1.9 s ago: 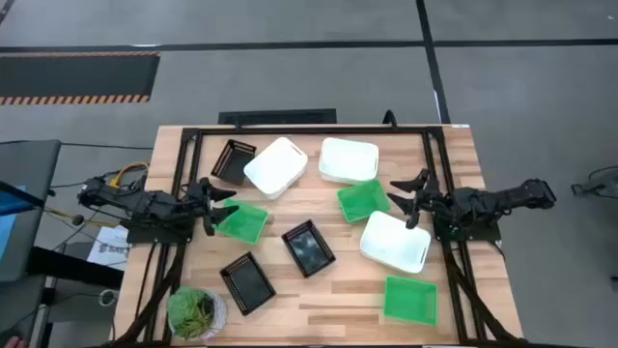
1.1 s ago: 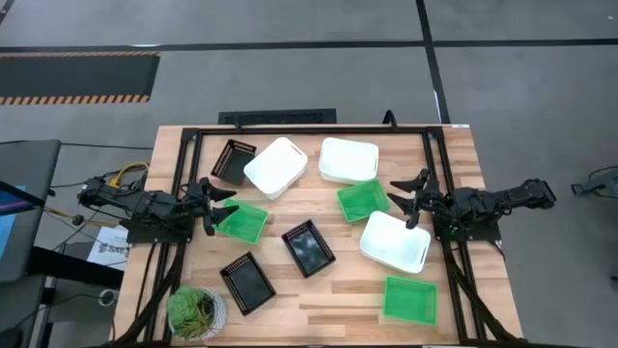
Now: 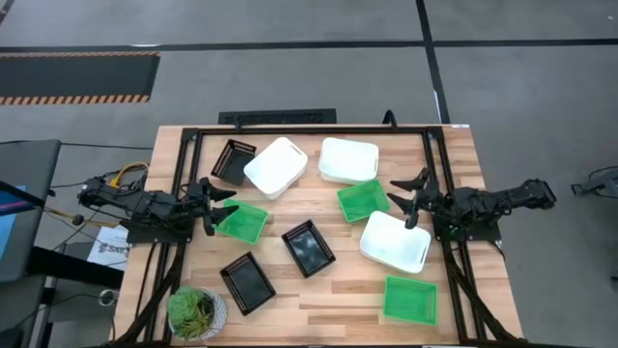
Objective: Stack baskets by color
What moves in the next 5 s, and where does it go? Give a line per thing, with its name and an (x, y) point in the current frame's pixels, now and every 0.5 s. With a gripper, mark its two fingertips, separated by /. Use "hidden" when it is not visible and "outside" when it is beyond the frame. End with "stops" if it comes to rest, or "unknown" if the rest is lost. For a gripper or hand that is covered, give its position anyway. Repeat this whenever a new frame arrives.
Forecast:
white plastic basket: (395, 242) (395, 242) (395, 242) (395, 242) (395, 242) (395, 242) (395, 242) (395, 242) (394, 240) (380, 216) (365, 151)
robot's left gripper: (236, 194)/(238, 207) (233, 187)/(236, 196) (229, 181)/(233, 187) (218, 167)/(214, 175) (220, 160)/(225, 169) (216, 157)/(224, 168) (236, 185)/(240, 200) (236, 180)/(241, 195) (234, 174)/(241, 189) stops
robot's right gripper: (387, 194)/(390, 181) (388, 192)/(390, 182) (388, 190)/(389, 184) (413, 169)/(412, 161) (404, 184)/(412, 176) (404, 203)/(412, 192) (402, 225)/(408, 213) (398, 226)/(403, 215) (402, 223)/(402, 222) (386, 204)/(386, 204) (370, 122)/(370, 122)

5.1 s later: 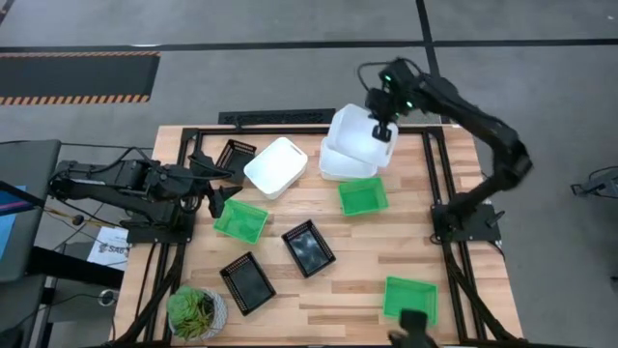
white plastic basket: (362, 136) (352, 147) (353, 150) (352, 150) (351, 151) stops
robot's right gripper: (366, 118)/(366, 118) (352, 130)/(352, 129) (353, 132)/(353, 132) (351, 133)/(351, 130) (349, 131)/(349, 128) (349, 130)/(349, 128) (349, 131)/(349, 131) (350, 137)/(350, 133) (349, 133)/(350, 124) (328, 137)/(329, 125) (288, 172)/(285, 158)

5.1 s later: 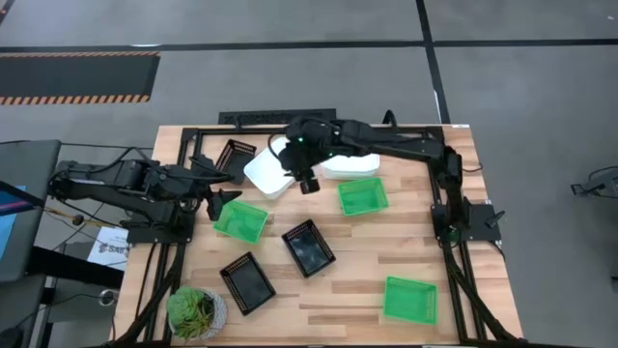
white plastic basket: (276, 167) (276, 167) (280, 154) (284, 141) (303, 123) (345, 129) (350, 144) (351, 147) stops
robot's left gripper: (234, 178)/(240, 191) (211, 157)/(218, 169) stops
robot's right gripper: (284, 175)/(281, 161) (283, 194)/(279, 184) (290, 188)/(287, 181) (289, 182)/(289, 181) (307, 148)/(307, 147) (344, 155)/(344, 155) (349, 168)/(349, 168) (350, 168)/(350, 167) (350, 169)/(350, 166) (349, 168)/(350, 159) (356, 173)/(358, 163)

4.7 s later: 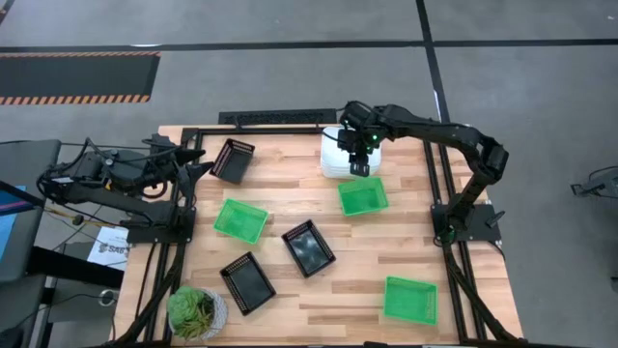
green plastic basket: (363, 196) (363, 196) (363, 196) (364, 193) (364, 191) (365, 190) (346, 188) (296, 186) (250, 196) (243, 209) (267, 207)
green plastic basket: (240, 221) (240, 221) (240, 221) (240, 221) (240, 221) (240, 221) (240, 221) (240, 221) (240, 221) (246, 218) (267, 209)
robot's right gripper: (348, 162)/(349, 153) (358, 192)/(358, 182) (361, 227)/(360, 217) (359, 218)/(359, 208) (358, 208)/(358, 198) (362, 206)/(363, 199) (350, 207)/(350, 206) (289, 195)/(289, 195) (242, 213)/(243, 213) (236, 234)/(236, 233) (262, 223)/(263, 222)

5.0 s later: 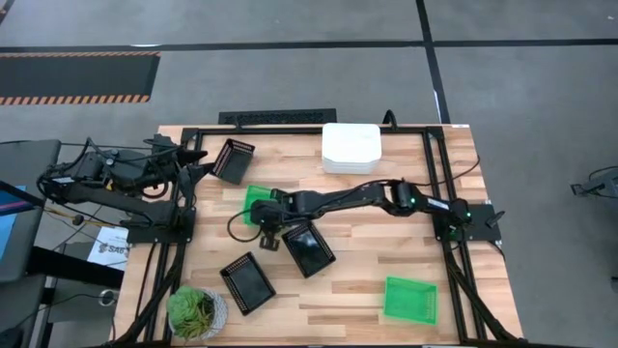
green plastic basket: (267, 207) (284, 194) (294, 180) (294, 175) stops
green plastic basket: (267, 209) (284, 196) (294, 182) (294, 177) stops
robot's right gripper: (262, 223)/(263, 222) (284, 209)/(285, 208) (294, 195)/(294, 193) (293, 194)/(293, 186) (295, 190)/(295, 180) (301, 192)/(301, 181) (337, 225)/(339, 214) (393, 267)/(397, 257) (406, 289)/(409, 280) stops

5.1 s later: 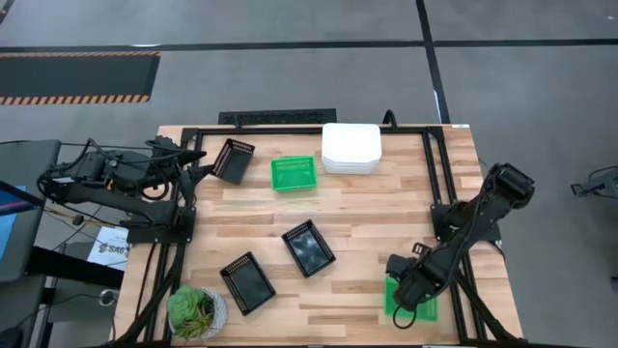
green plastic basket: (410, 299) (400, 294) (384, 280) (348, 232) (313, 184) (294, 163) (293, 167) (296, 169) (296, 172) stops
robot's right gripper: (405, 283)/(408, 274) (404, 281)/(405, 277) (388, 266)/(388, 265) (356, 217)/(356, 217) (305, 156)/(305, 155) (292, 147)/(292, 146) (288, 153)/(288, 152) (291, 155)/(291, 154) (294, 159)/(293, 155) (292, 155)/(291, 146) (292, 163)/(291, 157)

